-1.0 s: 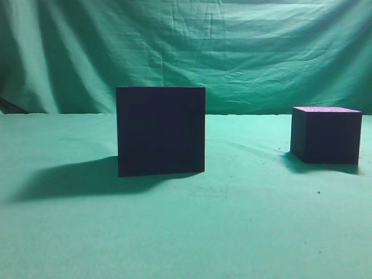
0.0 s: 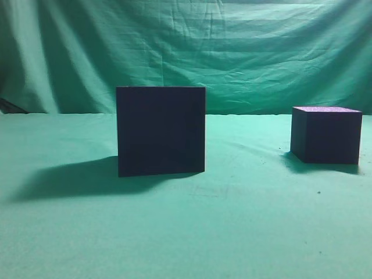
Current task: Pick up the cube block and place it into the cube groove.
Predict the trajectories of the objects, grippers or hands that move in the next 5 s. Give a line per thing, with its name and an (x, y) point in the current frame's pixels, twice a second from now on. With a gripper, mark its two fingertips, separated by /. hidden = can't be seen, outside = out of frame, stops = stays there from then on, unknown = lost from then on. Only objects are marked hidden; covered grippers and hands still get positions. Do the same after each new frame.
small purple cube: (326, 134) (326, 134) (326, 134) (326, 134) (326, 134) (325, 131) (303, 100) (198, 39) (169, 40) (170, 64) (175, 81)
large dark grooved box: (161, 131) (161, 131) (161, 131) (161, 131) (161, 131) (161, 131) (161, 131) (161, 131) (163, 131) (166, 131) (173, 131)
black robot gripper: outside outside outside outside (336, 62)/(365, 63) (285, 117)/(364, 116) (280, 101)/(331, 102) (168, 28)/(229, 46) (137, 31)/(200, 48) (137, 62)/(200, 71) (143, 84)/(205, 86)

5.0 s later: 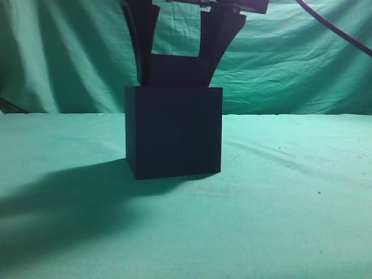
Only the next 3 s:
black robot gripper: (143, 85)/(205, 87) (122, 71)/(213, 74) outside outside outside outside outside

